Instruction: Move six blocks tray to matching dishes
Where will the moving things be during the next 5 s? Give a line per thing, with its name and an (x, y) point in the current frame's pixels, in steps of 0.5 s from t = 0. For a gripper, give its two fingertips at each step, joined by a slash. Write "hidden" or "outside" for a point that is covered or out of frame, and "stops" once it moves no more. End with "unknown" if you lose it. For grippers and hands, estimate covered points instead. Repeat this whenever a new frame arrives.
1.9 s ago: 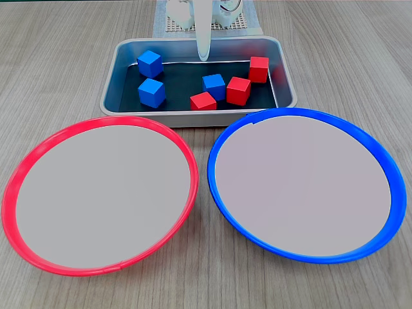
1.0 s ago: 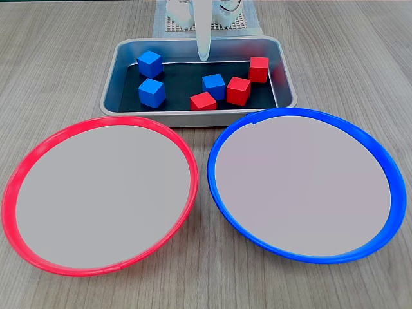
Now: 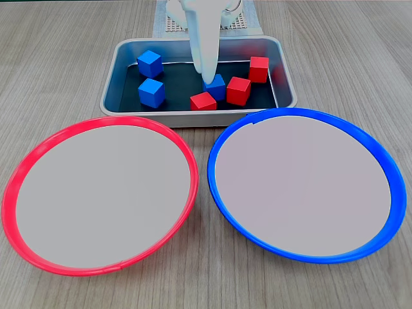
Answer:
blue block: (214, 87) (217, 87) (218, 85) (216, 65) (279, 112) (293, 179) (285, 212) stops
red block: (239, 91) (239, 91) (239, 91) (239, 91) (239, 91) (239, 91) (239, 91) (236, 85) (207, 76) (140, 142) (123, 197)
white robot gripper: (200, 72)/(208, 82) (204, 63)/(216, 79) (207, 74)/(218, 90) (209, 61)/(221, 77) (267, 115)/(293, 127) (256, 89)/(275, 94) (227, 68)/(252, 75) (222, 75)/(251, 85) (198, 70)/(219, 79) (141, 114)/(155, 130) (146, 75)/(158, 83)

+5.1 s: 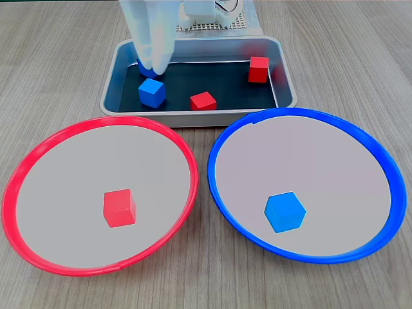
red block: (119, 208) (119, 208) (119, 208) (119, 210) (117, 216) stops
red block: (203, 104) (204, 105) (191, 94) (152, 89) (108, 193) stops
blue block: (151, 93) (151, 93) (151, 93) (151, 93) (151, 93) (151, 93) (159, 86) (195, 54) (309, 181) (317, 202) (312, 198)
white robot gripper: (147, 68)/(159, 73) (181, 89)/(203, 101) (183, 88)/(203, 102) (149, 77)/(164, 91) (119, 147)/(129, 161) (128, 111)/(148, 123) (142, 77)/(170, 87) (181, 49)/(207, 61) (242, 77)/(306, 80) (220, 49)/(244, 52) (237, 36)/(248, 43)

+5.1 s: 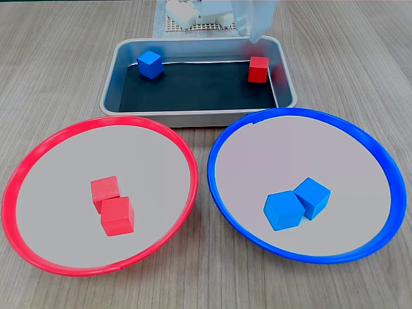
red block: (106, 194) (106, 194) (106, 194) (106, 194) (98, 200) (79, 212) stops
red block: (259, 70) (259, 70) (259, 69) (250, 63) (206, 96) (124, 194) stops
blue block: (150, 64) (150, 64) (150, 64) (150, 64) (150, 64) (150, 64) (150, 64) (151, 65) (150, 64) (152, 66) (208, 53)
white robot gripper: (243, 35)/(254, 42) (252, 46)/(257, 65) (250, 53)/(255, 73) (241, 58)/(245, 77) (195, 55)/(197, 71) (109, 59)/(107, 66) (137, 45)/(162, 55) (128, 55)/(154, 62) (132, 61)/(157, 68) (138, 63)/(162, 70) (194, 60)/(223, 62)

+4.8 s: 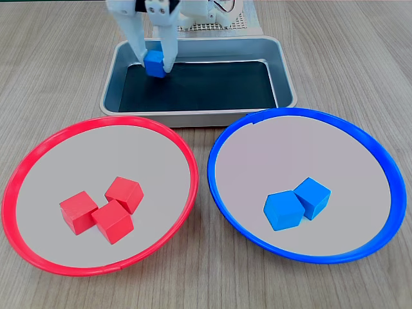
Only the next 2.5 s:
blue block: (312, 198) (312, 198) (314, 208) (315, 213) stops
blue block: (156, 64) (287, 38) (280, 128) (276, 182) stops
white robot gripper: (145, 64)/(167, 71) (267, 53)/(306, 48) (242, 38)/(260, 37) (220, 52)/(221, 46) (207, 62)/(207, 58) (207, 63)/(207, 59)

